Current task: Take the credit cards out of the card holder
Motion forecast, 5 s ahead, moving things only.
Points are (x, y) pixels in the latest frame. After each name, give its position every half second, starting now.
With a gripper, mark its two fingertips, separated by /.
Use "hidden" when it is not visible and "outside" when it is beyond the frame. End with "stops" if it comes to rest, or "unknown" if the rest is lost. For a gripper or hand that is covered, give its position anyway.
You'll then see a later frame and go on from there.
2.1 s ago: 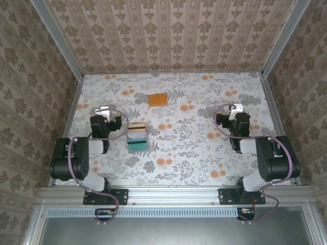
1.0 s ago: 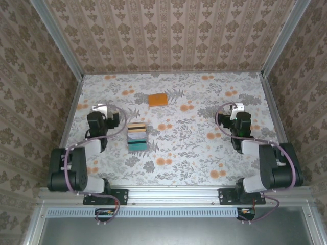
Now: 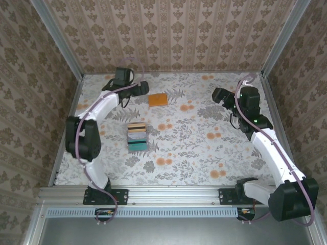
orange card holder: (158, 100) (159, 101) (163, 104) (176, 112) (186, 117) (186, 117) (186, 117) (184, 120) (182, 123) (180, 126) (175, 130)
robot's left gripper: (129, 91)/(145, 88) (150, 93)/(163, 91) (160, 99)/(170, 97) (176, 121)/(188, 121) (175, 111)/(186, 111) (179, 116)/(187, 117) (179, 115)/(186, 116) (180, 115)/(182, 116) (177, 119)/(177, 119) (175, 122)/(175, 122) (167, 122)/(167, 122)
robot's right gripper: (217, 91)/(233, 98) (206, 98)/(224, 102) (206, 101)/(224, 105) (206, 103)/(224, 107) (205, 107)/(223, 111) (211, 109)/(229, 114) (213, 111)/(231, 115) (213, 112)/(231, 116) (209, 114)/(226, 118) (193, 113)/(210, 116) (178, 123)/(189, 123)

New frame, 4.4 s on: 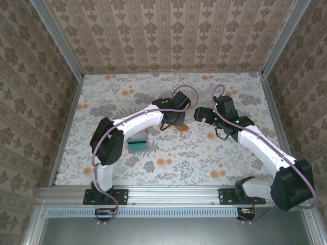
orange card holder: (180, 125) (176, 129) (172, 133) (173, 133) (174, 132) (176, 131) (182, 137) (185, 140) (186, 140) (183, 141) (182, 141)
white patterned credit card: hidden hidden hidden hidden hidden (175, 131) (179, 138) (180, 141) (182, 142) (181, 142) hidden
robot's left gripper: (176, 120)/(176, 120) (167, 123)/(167, 123) (169, 121)/(169, 121) (170, 121)/(170, 121) (172, 121)/(172, 121) (169, 120)/(169, 120) (163, 131)/(163, 131) (158, 133)/(168, 134) (165, 126)/(175, 128) (173, 130)/(178, 131) (177, 134)/(181, 135)
robot's right gripper: (197, 113)/(214, 117) (181, 121)/(193, 121) (172, 126)/(181, 127) (172, 126)/(179, 128) (173, 127)/(178, 128) (182, 127)/(183, 127) (193, 133)/(194, 133) (198, 137)/(199, 137) (198, 136)/(203, 137) (200, 133)/(207, 134) (192, 135)/(201, 136)

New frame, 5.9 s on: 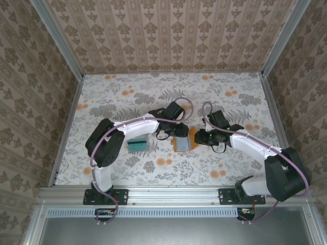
robot's left gripper: (179, 133)/(186, 134) (177, 134)/(183, 135) (182, 131)/(188, 132) (173, 143)/(177, 143) (172, 139)/(178, 139) (173, 136)/(179, 136) (174, 138)/(180, 138) (174, 139)/(180, 139) (178, 138)/(186, 138) (187, 135)/(193, 135) (188, 136)/(194, 136)

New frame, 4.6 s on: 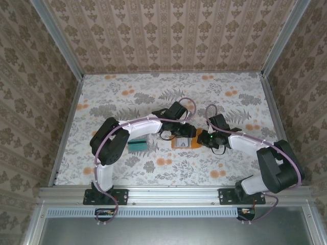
white patterned credit card: (182, 139) (182, 139) (181, 139) (181, 139) (181, 139) (181, 139) (184, 139) (185, 139) (188, 139) (188, 136) (175, 129)
robot's left gripper: (188, 136)/(194, 136) (186, 136)/(191, 136) (177, 135)/(177, 135) (175, 138)/(176, 138) (175, 138)/(176, 138) (175, 138)/(175, 138) (175, 138)/(175, 138) (175, 138)/(175, 138) (175, 138)/(175, 138) (175, 138)/(175, 138) (162, 124)/(170, 123)
robot's right gripper: (198, 141)/(200, 142) (200, 137)/(205, 139) (194, 127)/(196, 128) (186, 134)/(189, 135) (186, 138)/(188, 138) (186, 139)/(187, 139) (190, 139)/(191, 139) (187, 138)/(190, 139) (192, 138)/(193, 138) (199, 136)/(200, 136) (195, 125)/(196, 125)

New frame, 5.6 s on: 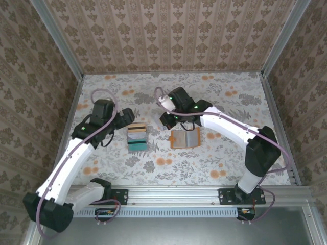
white patterned credit card: (160, 121) (139, 130) (137, 136) stops
robot's left gripper: (112, 122)/(130, 115) (89, 136)/(106, 125) (85, 142)/(102, 130) (84, 143)/(102, 131) (90, 143)/(107, 131) (112, 133)/(127, 126) (144, 128)/(160, 124) (163, 133)/(175, 131) (175, 136)/(183, 136) (178, 141)/(186, 141) (173, 142)/(181, 142)
robot's right gripper: (162, 121)/(162, 121) (143, 127)/(143, 127) (139, 132)/(139, 132) (139, 136)/(139, 133) (138, 131)/(139, 126) (159, 118)/(163, 115) (189, 124)/(194, 123) (197, 133)/(201, 133) (199, 140)/(201, 140) stops

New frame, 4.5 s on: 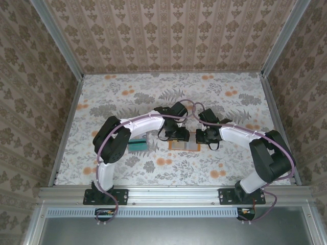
robot's left gripper: (179, 141)/(186, 141) (174, 142)/(181, 142) (169, 141)/(177, 141) (171, 141)/(178, 140) (172, 142)/(180, 141) (176, 141)/(183, 141) (175, 140)/(187, 141) (175, 139)/(191, 140) (173, 135)/(182, 134) (173, 139)/(176, 139) (172, 140)/(175, 140)
robot's right gripper: (199, 140)/(200, 140) (198, 140)/(200, 140) (198, 140)/(199, 140) (198, 140)/(199, 140) (198, 140)/(199, 140) (198, 140)/(199, 140) (198, 140)/(199, 140) (196, 140)/(201, 140) (197, 130)/(202, 131) (185, 133)/(188, 134) (184, 138)/(185, 139)

